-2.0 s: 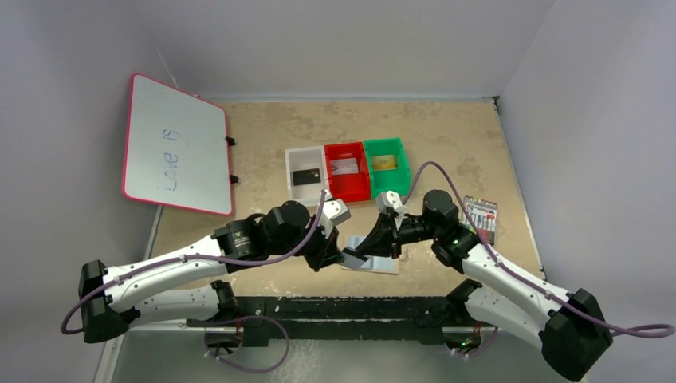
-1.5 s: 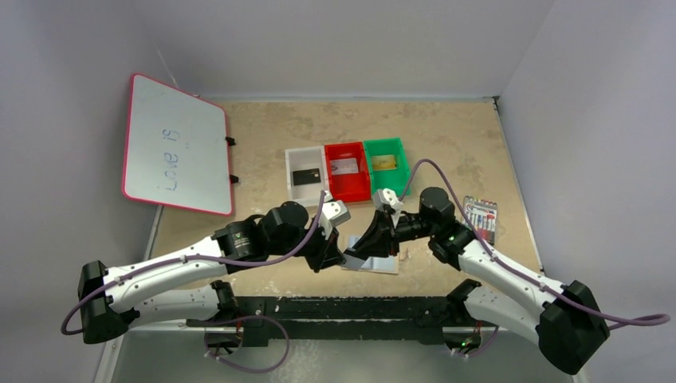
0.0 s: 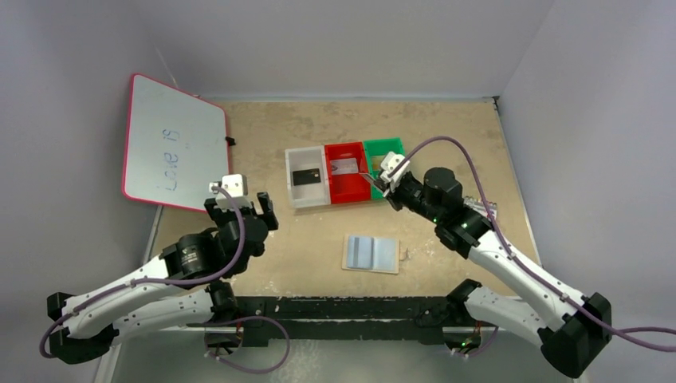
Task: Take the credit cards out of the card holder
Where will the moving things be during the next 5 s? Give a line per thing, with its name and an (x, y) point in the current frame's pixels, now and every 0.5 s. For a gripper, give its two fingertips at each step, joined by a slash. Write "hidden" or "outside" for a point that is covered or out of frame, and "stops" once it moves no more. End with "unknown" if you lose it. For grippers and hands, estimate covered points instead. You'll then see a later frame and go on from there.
silver card with black stripe: (369, 179) (344, 168) hidden hidden hidden hidden hidden (348, 168) (347, 167) (347, 167) hidden
robot's left gripper: (241, 206)/(270, 201) (230, 208)/(259, 200) (228, 208)/(259, 200) (228, 208)/(258, 200) (224, 208)/(255, 199) (223, 208)/(253, 199) (223, 208)/(253, 199) (221, 208)/(252, 199) stops
robot's right gripper: (375, 180)/(375, 180) (361, 167)/(361, 167) (347, 157)/(347, 157) (342, 163)/(342, 163) (343, 159)/(343, 159) (345, 158)/(345, 158) (346, 160)/(346, 155) (343, 152)/(346, 139) (343, 145)/(344, 142) (346, 164)/(346, 164) (347, 172)/(347, 172)

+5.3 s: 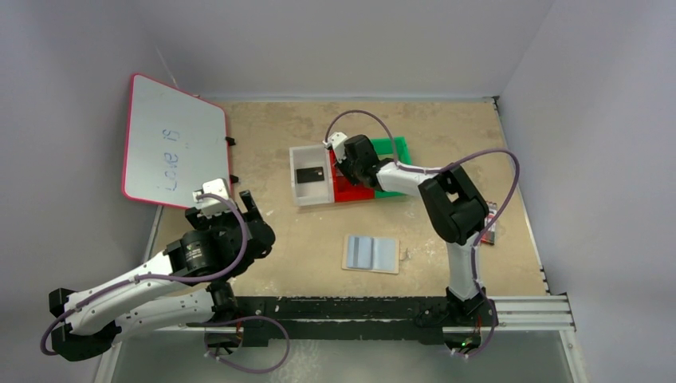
robot's left gripper: (217, 208)/(248, 198) (217, 208)/(248, 198) (217, 208)/(248, 198) (218, 208)/(249, 198) (217, 209)/(249, 198) (215, 209)/(247, 198) (215, 209)/(247, 198) (216, 209)/(248, 198) (216, 209)/(248, 198) (217, 209)/(249, 198) (237, 209)/(270, 202)
robot's right gripper: (347, 169)/(347, 168) (348, 164)/(349, 164) (348, 155)/(353, 152) (351, 217)/(365, 215) (351, 258)/(365, 257) (349, 255)/(359, 255) (354, 256)/(354, 256) (365, 252)/(365, 252) (386, 255)/(394, 259) (368, 242)/(387, 248) (362, 239)/(379, 243)

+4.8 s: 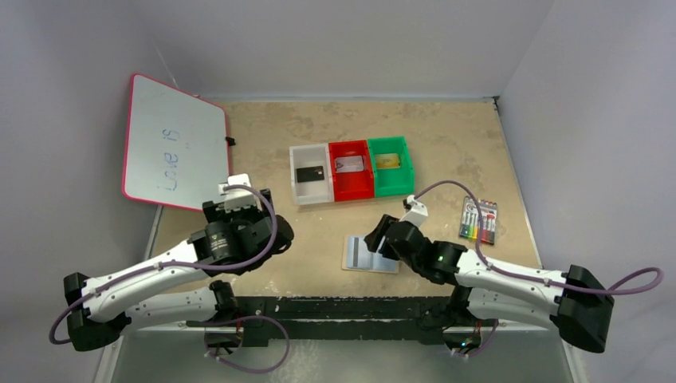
robot's left gripper: (226, 208)/(260, 199) (263, 209)/(295, 204) (293, 223)/(322, 220) (318, 235)/(340, 233) (334, 242)/(350, 241) (349, 250)/(359, 251) (354, 253)/(356, 254) (355, 251)/(355, 251) (354, 251)/(354, 251) (348, 252)/(351, 252) (348, 241)/(352, 241)
robot's right gripper: (364, 238)/(380, 242) (357, 232)/(379, 237) (365, 244)/(383, 248) (365, 252)/(377, 256) (366, 246)/(373, 249) (365, 249)/(369, 251) (368, 252)/(369, 252) (373, 253)/(373, 253) (378, 255)/(378, 255) (375, 252)/(377, 254) (375, 250)/(375, 250)

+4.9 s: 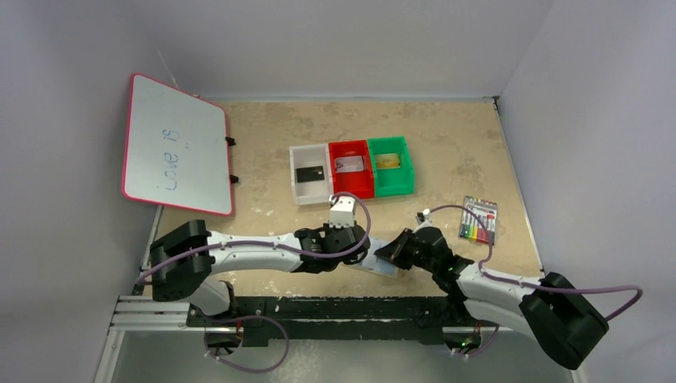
silver card with black stripe: (368, 254) (359, 252) (355, 251) hidden hidden hidden hidden hidden hidden (380, 244) (386, 234)
robot's left gripper: (349, 244)/(353, 244) (329, 237)/(335, 237) (346, 239)/(350, 238) (357, 246)/(359, 246) (360, 250)/(360, 250) (360, 251)/(360, 251) (351, 250)/(352, 250) (354, 252)/(354, 252) stops
robot's right gripper: (375, 251)/(375, 251) (364, 245)/(364, 245) (365, 244)/(365, 244) (370, 245)/(370, 245) (370, 246)/(370, 246) (368, 246)/(368, 246) (374, 243)/(374, 243) (370, 243)/(372, 244) (367, 247)/(369, 248) (373, 244)/(373, 244) (392, 232)/(392, 232)

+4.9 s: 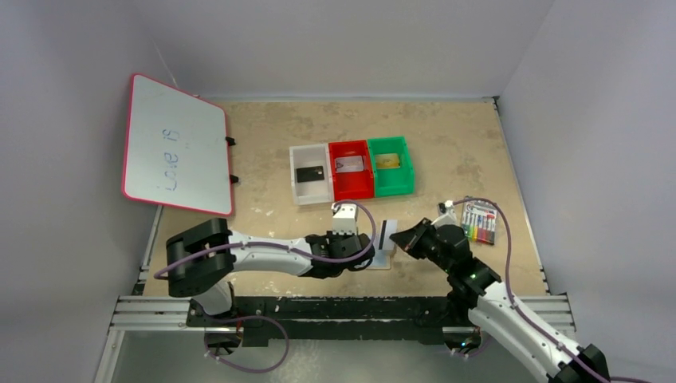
silver card with black stripe: (388, 235) (375, 231) (363, 232) (353, 238) (348, 240) (346, 240) (344, 239) (344, 240) (342, 240) (338, 237) (339, 232)
robot's left gripper: (353, 250)/(355, 250) (329, 227)/(352, 227) (297, 206)/(325, 210) (324, 222)/(344, 238) (340, 232)/(343, 235) (340, 237)/(340, 237) (340, 239)/(340, 239) (341, 241)/(341, 241) (339, 239)/(339, 239) (336, 238)/(336, 238) (320, 221)/(336, 235)
robot's right gripper: (391, 234)/(391, 234) (385, 224)/(385, 224) (364, 229)/(364, 229) (355, 239)/(355, 239) (351, 236)/(351, 236) (349, 234)/(349, 234) (349, 236)/(346, 221) (349, 235)/(343, 214) (346, 241)/(341, 230) (340, 239)/(338, 235) (337, 233)/(337, 233)

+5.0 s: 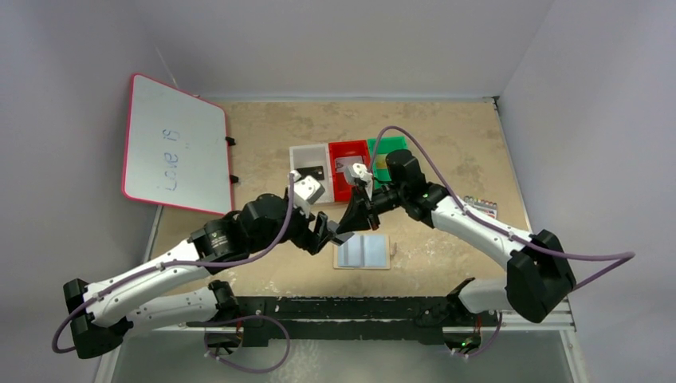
silver card with black stripe: (339, 232) (345, 179) (348, 165) hidden hidden hidden hidden hidden (352, 167) stops
robot's left gripper: (317, 219)/(334, 233) (245, 194)/(275, 190) (232, 203)/(262, 195) (225, 212)/(251, 200) (230, 213)/(258, 202) stops
robot's right gripper: (337, 232)/(337, 232) (354, 168)/(354, 168) (350, 156)/(350, 156) (349, 155)/(349, 155) (350, 156)/(350, 156) (350, 157)/(350, 157) (349, 152)/(349, 150) (348, 154)/(348, 149) (346, 150)/(348, 141) (346, 162)/(346, 162) (351, 177)/(351, 177)

